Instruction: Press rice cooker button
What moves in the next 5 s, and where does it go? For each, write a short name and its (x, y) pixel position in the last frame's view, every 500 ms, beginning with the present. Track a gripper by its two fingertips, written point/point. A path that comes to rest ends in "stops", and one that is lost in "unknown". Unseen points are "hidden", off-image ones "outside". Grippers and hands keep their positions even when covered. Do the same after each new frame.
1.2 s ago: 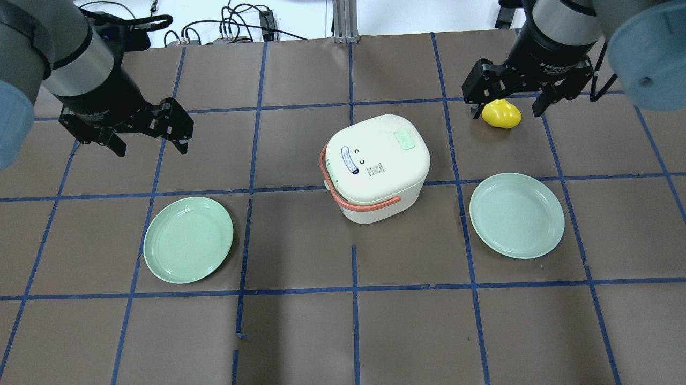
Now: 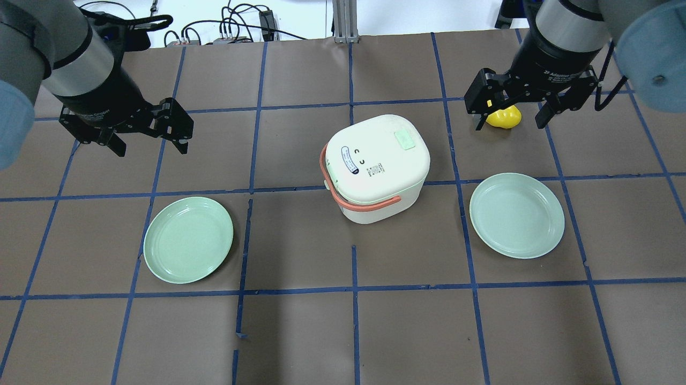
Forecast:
robot's right gripper: (479, 125)/(536, 123) (477, 126)/(534, 125) (450, 126)/(503, 125) (439, 124)/(460, 123) (432, 140)/(433, 140) (421, 151)/(421, 151) (411, 127)/(411, 127) (408, 122)/(408, 122) (411, 135)/(411, 135) (410, 138)/(410, 138) (408, 140)/(409, 140)

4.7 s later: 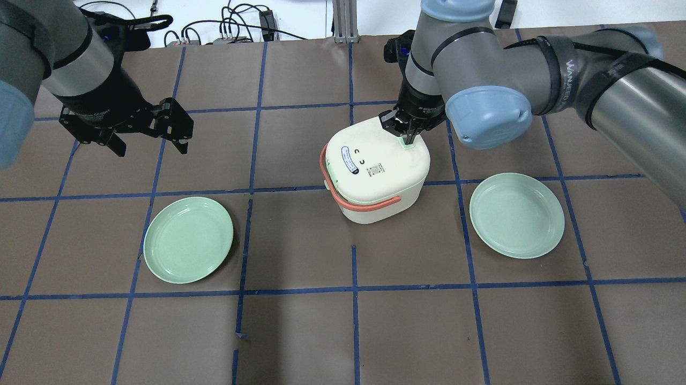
robot's right gripper: (409, 138)/(409, 138) (408, 144)/(409, 144) (409, 144)/(409, 144) (409, 125)/(410, 124) (401, 121)/(430, 115) (431, 98)/(482, 93) (474, 94)/(528, 94) (482, 111)/(538, 111) (484, 110)/(541, 109) (482, 110)/(540, 110) (480, 120)/(536, 120)

